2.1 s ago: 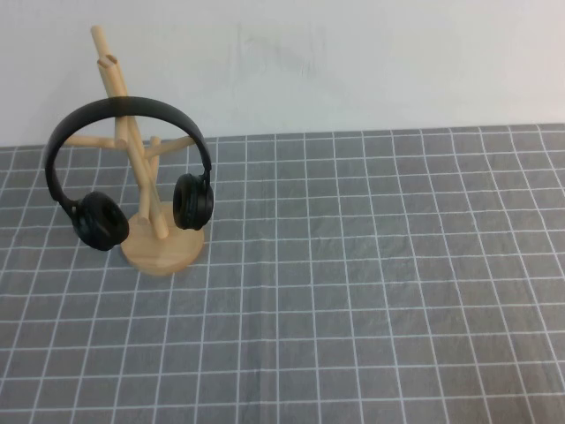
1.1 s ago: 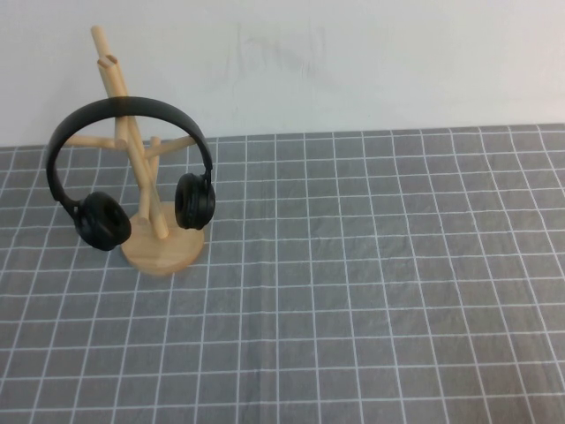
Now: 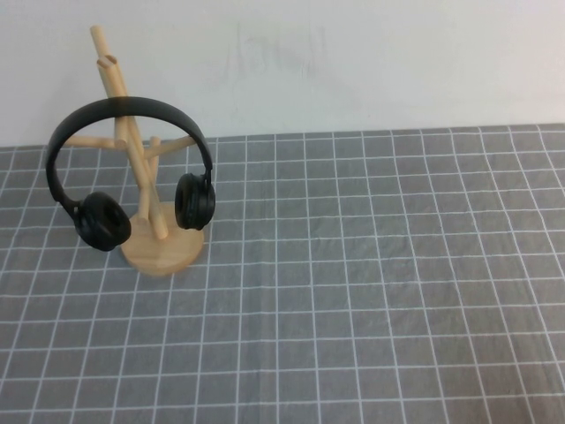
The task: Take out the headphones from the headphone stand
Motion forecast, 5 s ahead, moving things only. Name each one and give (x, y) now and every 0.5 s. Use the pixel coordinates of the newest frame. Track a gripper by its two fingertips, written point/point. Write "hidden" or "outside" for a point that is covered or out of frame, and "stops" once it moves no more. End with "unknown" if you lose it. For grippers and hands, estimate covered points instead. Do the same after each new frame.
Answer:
black headphones: (130, 173) (130, 173) (130, 173) (130, 173) (130, 173) (128, 172) (127, 172) (161, 178) (249, 196) (337, 214) (386, 227)
robot's left gripper: outside outside outside (41, 120)/(91, 151) (59, 110)/(107, 143) (68, 123)/(98, 148) (77, 130)/(83, 134) (34, 88)/(41, 93) (23, 58)/(31, 61) (276, 149)/(281, 152) (346, 186)/(350, 189)

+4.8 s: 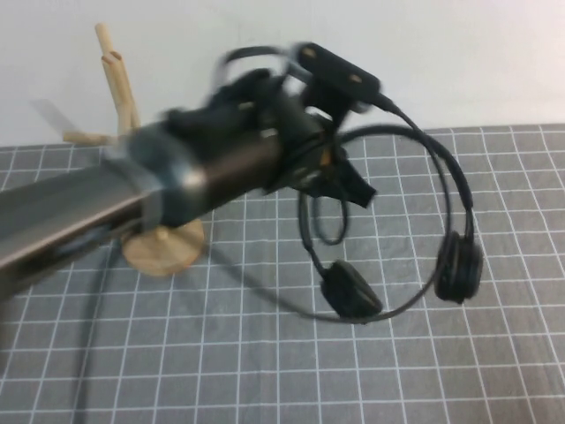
black headphones: (390, 224) (379, 230) (366, 243) (358, 257) (357, 261) stops
robot's left gripper: (320, 170)/(324, 173) (335, 196)/(338, 199) (308, 207)/(312, 209) (294, 216)/(305, 223) (306, 177)/(320, 184) outside outside (83, 244)/(83, 244) (44, 336)/(44, 336) outside outside

